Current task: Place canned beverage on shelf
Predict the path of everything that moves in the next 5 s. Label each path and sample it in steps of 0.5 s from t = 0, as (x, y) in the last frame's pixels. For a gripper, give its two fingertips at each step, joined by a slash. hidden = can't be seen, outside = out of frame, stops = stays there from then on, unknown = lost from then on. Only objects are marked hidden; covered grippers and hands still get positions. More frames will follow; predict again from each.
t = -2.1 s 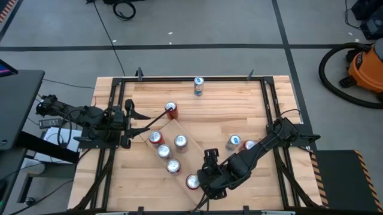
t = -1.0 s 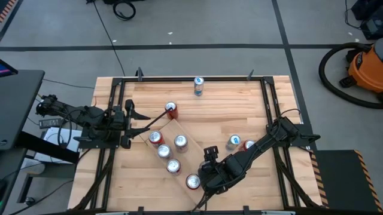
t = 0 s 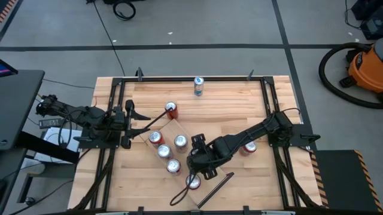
robot's left gripper: (151, 119)/(150, 129) (151, 119)/(150, 129) (151, 119)/(150, 129) (151, 119)/(150, 129) (151, 119)/(150, 129) (151, 119)/(150, 129) (158, 116)/(158, 125) (155, 108)/(158, 116) (150, 95)/(155, 102) (156, 98)/(160, 103) (156, 101)/(160, 105)
robot's right gripper: (199, 163)/(194, 149) (193, 163)/(188, 150) (191, 165)/(187, 150) (192, 167)/(187, 151) (193, 175)/(190, 158) (204, 157)/(206, 140) (206, 138)/(209, 123) (193, 119)/(195, 105) (187, 109)/(189, 95) (190, 111)/(191, 97) (194, 108)/(195, 95)

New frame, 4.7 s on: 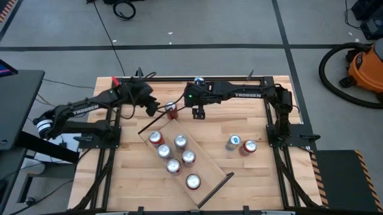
red soda can: (172, 110) (172, 110) (172, 110) (175, 111) (178, 112) (179, 113) (181, 113) stops
robot's left gripper: (157, 99)/(160, 104) (157, 103)/(161, 108) (161, 106)/(164, 110) (167, 105)/(169, 109) (170, 104)/(172, 108) (170, 106)/(172, 110) (171, 105)/(173, 110) (169, 102)/(171, 107) (172, 98)/(174, 104) (176, 103)/(178, 108) (175, 101)/(177, 106)
robot's right gripper: (193, 109)/(194, 95) (194, 109)/(196, 95) (195, 111)/(196, 97) (196, 111)/(196, 97) (189, 110)/(190, 96) (184, 113)/(185, 100) (188, 114)/(190, 101) (183, 114)/(186, 101) (180, 113)/(184, 101) stops

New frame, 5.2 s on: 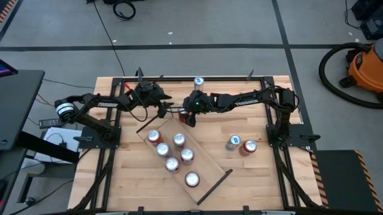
red soda can: (184, 114) (189, 111) (194, 114) (199, 116) (207, 141) (211, 159) (210, 163) (209, 164) (208, 165) (204, 167) (204, 167)
robot's left gripper: (172, 97)/(174, 102) (169, 95)/(172, 101) (167, 93)/(169, 100) (152, 81)/(158, 86) (143, 78)/(149, 82) (152, 92)/(155, 99) (154, 110)/(155, 118) stops
robot's right gripper: (181, 114)/(184, 104) (185, 109)/(189, 98) (189, 108)/(193, 96) (196, 119)/(199, 106) (202, 143)/(203, 129) (208, 164)/(208, 149) (213, 174)/(212, 159) (210, 175)/(210, 160) (206, 171)/(207, 155) (202, 173)/(202, 158) (203, 172)/(203, 157)

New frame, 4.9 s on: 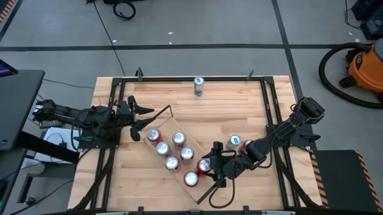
robot's left gripper: (155, 110)/(156, 118) (155, 110)/(156, 118) (154, 110)/(156, 118) (154, 110)/(156, 118) (154, 110)/(156, 118) (154, 110)/(156, 118) (155, 110)/(156, 119) (155, 111)/(156, 119) (155, 116)/(156, 124) (157, 117)/(158, 125) (159, 117)/(159, 126)
robot's right gripper: (203, 173)/(203, 158) (204, 172)/(203, 157) (202, 167)/(201, 152) (205, 169)/(202, 155) (205, 171)/(201, 156) (205, 172)/(201, 155) (206, 168)/(202, 150) (208, 161)/(206, 143) (210, 143)/(212, 126) (201, 124)/(205, 108) (192, 116)/(197, 101)

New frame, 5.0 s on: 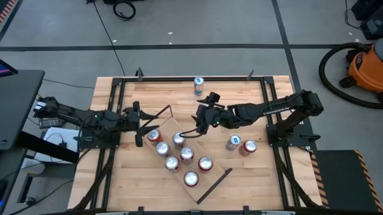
robot's right gripper: (192, 116)/(197, 101) (197, 112)/(204, 99) (199, 120)/(205, 106) (199, 122)/(205, 107) (204, 133)/(208, 118) (231, 146)/(235, 132) (244, 150)/(251, 135) (246, 150)/(254, 136) (246, 153)/(254, 140) (245, 150)/(252, 139) (242, 141)/(249, 131)

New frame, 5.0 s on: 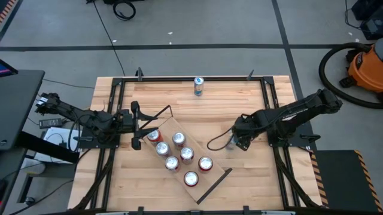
red soda can: hidden hidden (229, 121) hidden hidden (183, 117) (184, 116) (184, 118) (182, 119) (180, 120) (178, 119)
robot's left gripper: (158, 119)/(158, 128) (158, 121)/(159, 130) (152, 117)/(152, 126) (151, 118)/(151, 127) (151, 118)/(152, 126) (151, 118)/(152, 126) (163, 114)/(165, 123) (176, 108)/(181, 124) (180, 111)/(184, 126) (180, 113)/(183, 125) (176, 112)/(180, 125)
robot's right gripper: (242, 141)/(249, 131) (235, 128)/(242, 118) (225, 125)/(231, 114) (210, 121)/(215, 109) (195, 122)/(199, 109) (182, 123)/(185, 110) (186, 120)/(188, 107) (187, 125)/(188, 110) (184, 124)/(184, 110) (183, 126)/(183, 111) (182, 119)/(185, 100)

